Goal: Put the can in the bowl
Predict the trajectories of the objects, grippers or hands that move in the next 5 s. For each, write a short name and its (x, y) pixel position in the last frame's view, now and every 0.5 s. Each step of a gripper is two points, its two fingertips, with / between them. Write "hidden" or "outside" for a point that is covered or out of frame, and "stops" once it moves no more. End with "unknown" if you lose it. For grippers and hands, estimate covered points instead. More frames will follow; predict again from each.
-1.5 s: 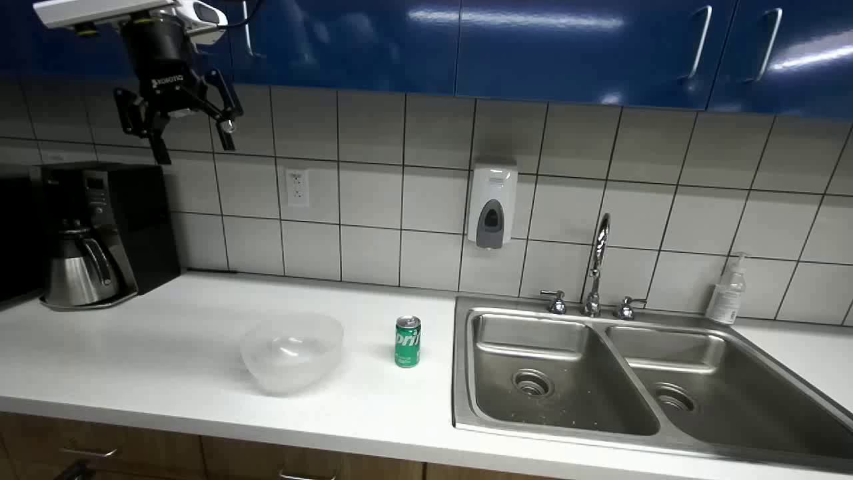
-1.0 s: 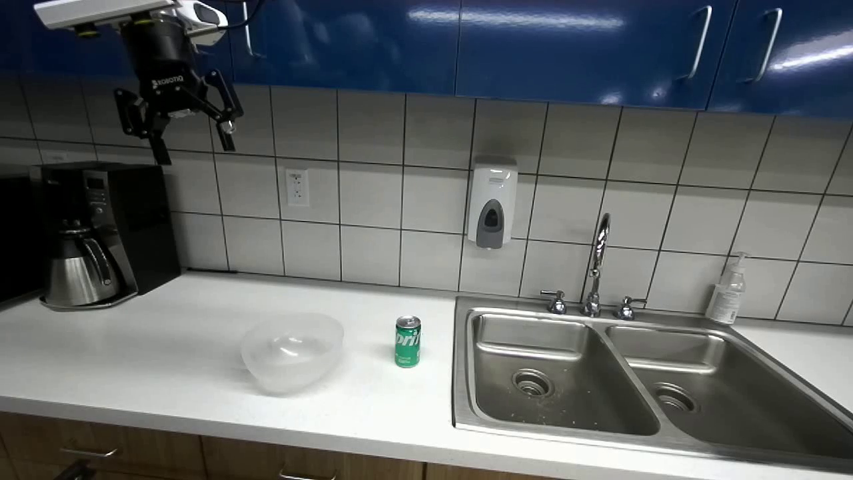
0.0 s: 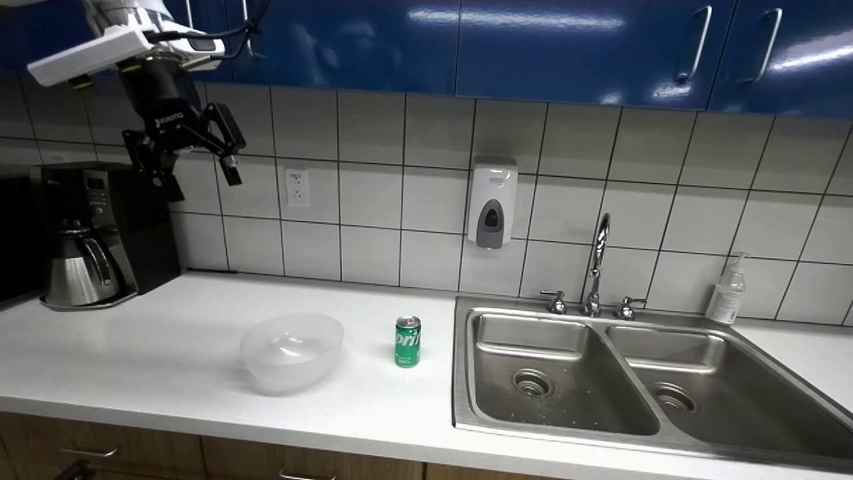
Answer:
gripper: (236, 184)/(181, 200) (276, 202)/(228, 215) (337, 225)/(295, 226) (373, 258)/(336, 250) (399, 291)/(367, 277) (399, 294)/(369, 279) (403, 303)/(373, 288) (408, 306)/(382, 287) (421, 310)/(397, 291) (420, 316)/(396, 299) (421, 324)/(396, 308)

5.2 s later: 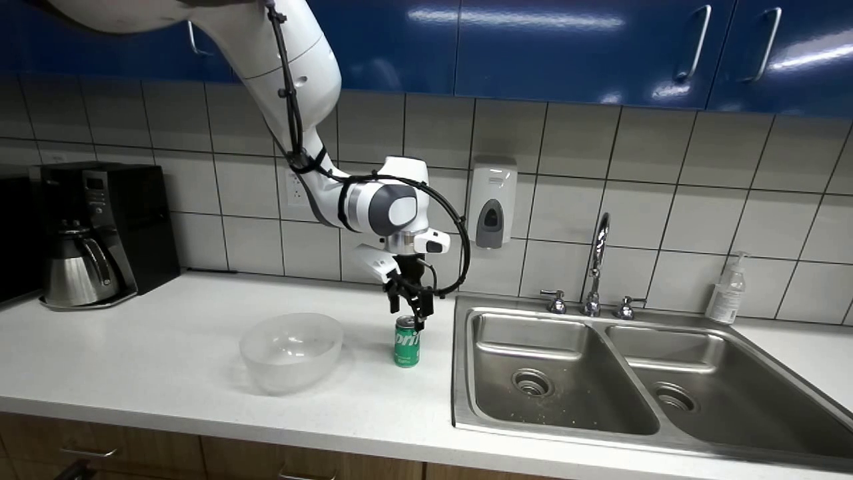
green Sprite can: (407, 341) (407, 341) (408, 341) (409, 338) (407, 317) (393, 297) (373, 285) (353, 285) (333, 285) (311, 290) (280, 293)
gripper: (420, 330)/(395, 314) (420, 346)/(396, 331) (421, 349)/(402, 337) (422, 344)/(404, 334) (421, 324)/(403, 316) (410, 296)/(390, 289) (387, 292)/(366, 285) (371, 293)/(349, 287) (350, 291)/(326, 286) (329, 294)/(303, 290) (299, 297)/(271, 294)

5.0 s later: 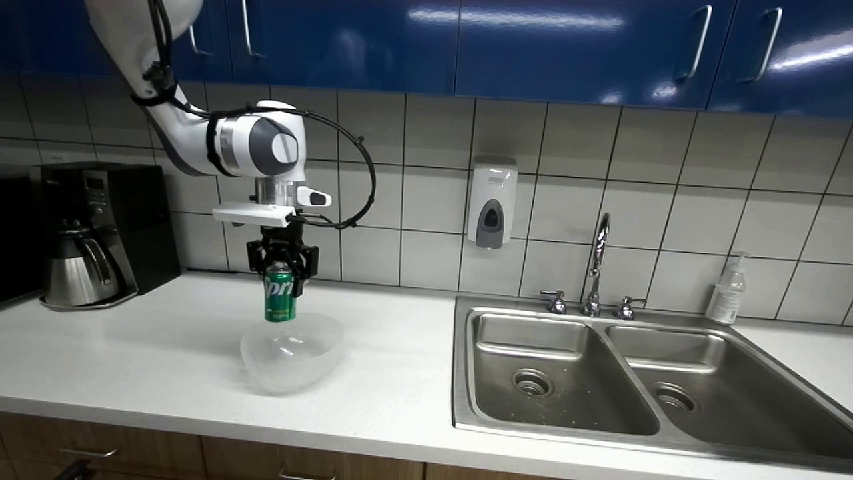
green Sprite can: (280, 293) (289, 309) (298, 325) (304, 338) (306, 344) stops
gripper: (299, 297)/(271, 294) (295, 321)/(269, 318) (315, 330)/(290, 328) (321, 338)/(296, 335) (321, 348)/(297, 343) (330, 340)/(297, 333) (333, 329)/(300, 322) (330, 313)/(297, 307) (323, 291)/(289, 286) (294, 267)/(257, 262) (249, 241)/(212, 238)

